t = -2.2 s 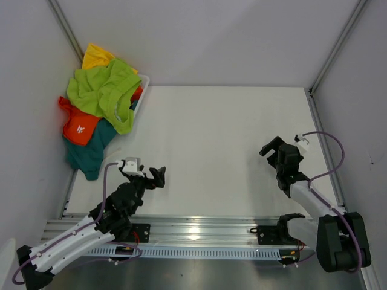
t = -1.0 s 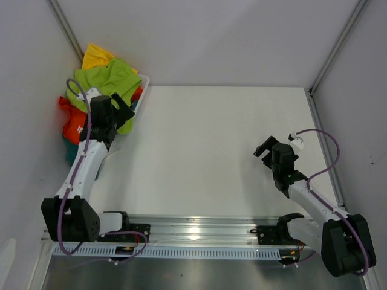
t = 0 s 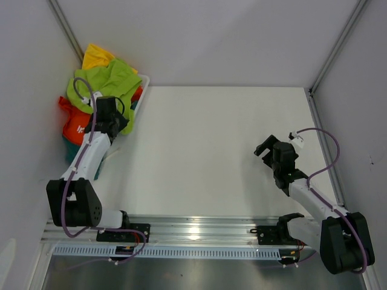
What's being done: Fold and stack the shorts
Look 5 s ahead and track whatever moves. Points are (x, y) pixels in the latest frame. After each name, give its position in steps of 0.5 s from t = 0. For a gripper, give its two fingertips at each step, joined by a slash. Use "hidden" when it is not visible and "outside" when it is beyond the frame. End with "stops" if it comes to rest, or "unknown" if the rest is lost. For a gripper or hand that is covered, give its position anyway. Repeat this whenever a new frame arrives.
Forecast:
lime green shorts: (105, 92) (121, 66) (182, 130) (196, 176) (197, 176) (197, 175) (200, 168) (198, 165) stops
robot's left gripper: (122, 122)/(122, 122) (144, 46)/(144, 46) (144, 90)/(144, 90) (157, 144)/(157, 144) (155, 143)/(155, 143) (153, 144)/(153, 144) (153, 145)/(153, 145) (154, 152)/(154, 152) (150, 153)/(150, 153) stops
robot's right gripper: (259, 147)/(274, 158) (259, 147)/(274, 158) (254, 141)/(270, 150) (232, 147)/(247, 148) (194, 190)/(209, 180) (185, 195)/(198, 187) (204, 174)/(204, 174) (157, 88)/(179, 80) (201, 156)/(219, 147) (197, 217)/(205, 206) (200, 231)/(206, 222)

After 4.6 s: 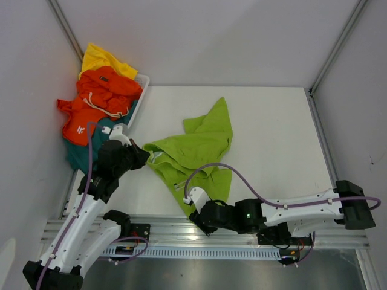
lime green shorts: (197, 163) (197, 163) (197, 163) (168, 169) (180, 150) (206, 93) (197, 88) (181, 109) (191, 113) (228, 42) (217, 99)
robot's left gripper: (148, 153)/(148, 153) (148, 154)/(148, 154) (148, 154)/(148, 154) (130, 123)/(130, 123) (121, 109)/(121, 109) (158, 44)/(158, 44) (131, 67)/(131, 67) (96, 62)/(96, 62) (134, 57)/(134, 57) outside (165, 114)/(165, 114)
robot's right gripper: (197, 224)/(204, 213) (201, 230)/(208, 221) (206, 223)/(206, 223) (192, 230)/(192, 230) (213, 172)/(213, 172) (254, 53)/(254, 53) (274, 70)/(274, 70) (298, 57)/(298, 57) (268, 55)/(268, 55) outside (278, 103)/(278, 103)

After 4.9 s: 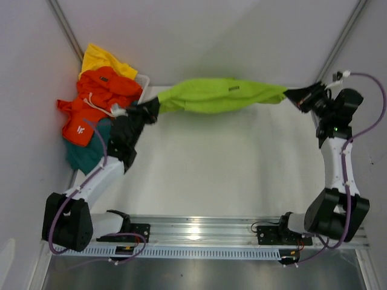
lime green shorts: (218, 95) (215, 129) (212, 162) (210, 192) (210, 192) (210, 191) (210, 191) (211, 187) (214, 170) (216, 129) (216, 125)
robot's left gripper: (160, 95)/(160, 95) (150, 156)/(141, 146) (137, 179)/(142, 165) (141, 159)/(158, 148) (140, 157)/(156, 147) (142, 156)/(159, 146) (145, 160)/(157, 154) (154, 162)/(154, 162) (158, 134)/(158, 134) (151, 101)/(164, 91) (153, 115)/(165, 106)
robot's right gripper: (284, 89)/(284, 89) (276, 157)/(284, 156) (266, 163)/(279, 167) (250, 164)/(260, 168) (255, 152)/(266, 157) (258, 151)/(262, 153) (260, 150)/(260, 150) (261, 150)/(261, 150) (261, 127)/(261, 127) (261, 92)/(274, 102) (262, 127)/(275, 136)

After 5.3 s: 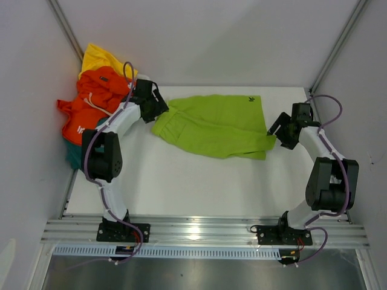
lime green shorts: (216, 125) (216, 125) (216, 125) (216, 125) (216, 126) (216, 127) (212, 138) (207, 148) stops
robot's left gripper: (155, 119)/(168, 111) (156, 117)/(169, 110) (159, 115)/(170, 107) (162, 109)/(169, 104) (172, 110)/(172, 110) (170, 110)/(170, 110) (158, 142)/(158, 142) (132, 163)/(141, 155) (131, 164)/(143, 154) (125, 148)/(141, 136) (142, 149)/(159, 142)
robot's right gripper: (268, 135)/(281, 144) (268, 133)/(275, 138) (268, 133)/(268, 133) (268, 132)/(268, 132) (267, 131)/(267, 131) (264, 124)/(264, 124) (272, 144)/(272, 144) (280, 158)/(290, 167) (249, 156)/(260, 162) (207, 137)/(219, 136) (195, 136)/(206, 134)

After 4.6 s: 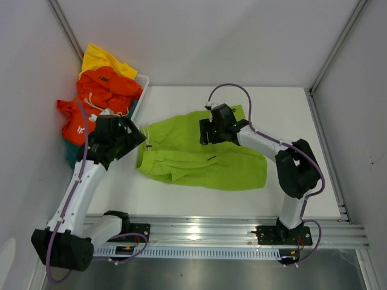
lime green shorts: (205, 150) (205, 150) (205, 150) (205, 149) (207, 146) (210, 145) (214, 146) (215, 156) (216, 167) stops
robot's left gripper: (129, 149)/(145, 138) (146, 141)/(164, 136) (154, 133)/(172, 138) (164, 143)/(181, 152) (166, 147)/(181, 156) (171, 151)/(174, 152) (184, 172)/(184, 172) (178, 204)/(190, 219) (164, 163)/(184, 167) (153, 151)/(168, 146) (155, 152)/(165, 148)
robot's right gripper: (201, 141)/(213, 139) (194, 128)/(205, 127) (200, 121)/(211, 119) (210, 117)/(210, 117) (210, 116)/(210, 116) (210, 116)/(210, 116) (218, 111)/(218, 111) (219, 107)/(219, 107) (217, 109)/(219, 109) (229, 107)/(234, 108) (241, 116)/(247, 117)

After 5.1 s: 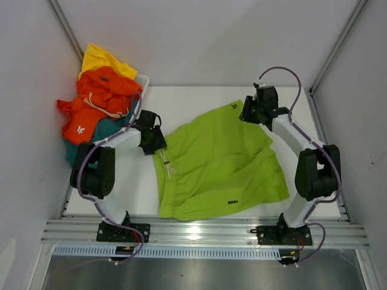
lime green shorts: (219, 165) (218, 158) (211, 149) (206, 143) (204, 141) (203, 145) (205, 151) (209, 152) (210, 149) (211, 140) (212, 139)
robot's left gripper: (155, 153)/(165, 148) (158, 143)/(158, 143) (147, 127)/(147, 127) (146, 122)/(146, 122) (146, 118)/(146, 118) (147, 115)/(147, 115) (147, 114)/(147, 114) (147, 113)/(148, 113) (135, 126)/(146, 116) (132, 147)/(143, 137) (138, 164)/(149, 155)
robot's right gripper: (241, 117)/(246, 118) (254, 134)/(265, 137) (251, 147)/(261, 151) (240, 142)/(251, 146) (239, 147)/(242, 148) (249, 166)/(249, 166) (255, 181)/(255, 181) (255, 180)/(264, 184) (255, 163)/(262, 168) (258, 139)/(263, 144) (267, 143)/(281, 155)

